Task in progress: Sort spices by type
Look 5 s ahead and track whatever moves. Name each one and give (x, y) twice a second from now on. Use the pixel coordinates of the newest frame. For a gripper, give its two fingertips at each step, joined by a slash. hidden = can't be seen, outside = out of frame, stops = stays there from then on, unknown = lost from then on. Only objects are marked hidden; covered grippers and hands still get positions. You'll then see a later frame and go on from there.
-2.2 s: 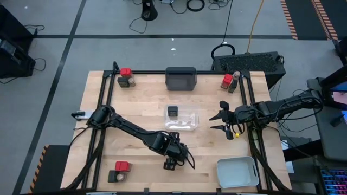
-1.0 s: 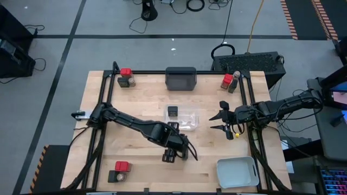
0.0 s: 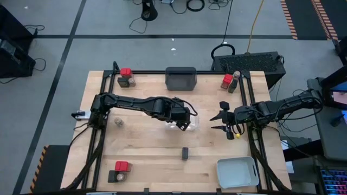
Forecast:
robot's left gripper: (173, 112)/(182, 118) (172, 113)/(182, 117) (169, 116)/(180, 119) (170, 115)/(180, 118) (169, 111)/(179, 113) stops

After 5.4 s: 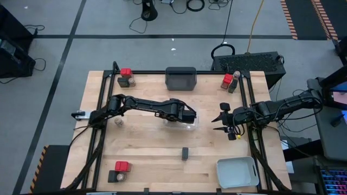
robot's left gripper: (166, 112)/(178, 115) (166, 112)/(178, 115) (167, 106)/(180, 110) (170, 110)/(181, 119) (160, 141)/(169, 152) (138, 161)/(151, 169) (118, 175)/(132, 181) (107, 174)/(121, 178) (105, 176)/(119, 181) (106, 175)/(119, 180) (106, 173)/(119, 179)

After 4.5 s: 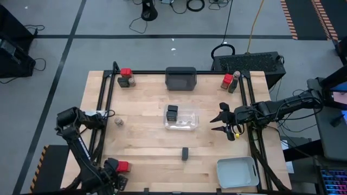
robot's left gripper: (106, 175)/(119, 180) (106, 173)/(119, 179) (106, 173)/(119, 179) (106, 174)/(119, 179) (107, 173)/(119, 178) (108, 173)/(118, 178) (109, 174)/(118, 178) (108, 172)/(117, 176) (107, 171)/(116, 175) (108, 170)/(115, 174) (108, 170)/(114, 173)

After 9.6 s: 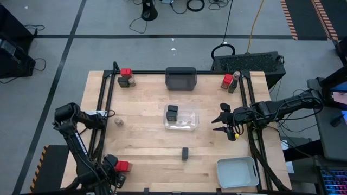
robot's left gripper: (108, 172)/(117, 177) (108, 172)/(118, 177) (110, 172)/(119, 177) (110, 173)/(118, 177) (111, 173)/(116, 176) (111, 173)/(116, 175) (109, 171)/(114, 173) (105, 163)/(110, 165) (114, 142)/(119, 144) (137, 125)/(141, 128) (167, 106)/(170, 111)

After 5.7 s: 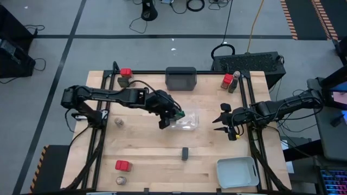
black-lidded spice tin: (178, 114) (176, 117) (173, 119) stops
robot's left gripper: (174, 111)/(175, 116) (173, 114)/(172, 119) (171, 117)/(171, 122) (170, 118)/(170, 123) (171, 116)/(171, 121) (171, 117)/(171, 121) (171, 116)/(170, 121) (171, 114)/(170, 120) (171, 109)/(171, 116) (154, 99)/(155, 107) (134, 94)/(139, 99)

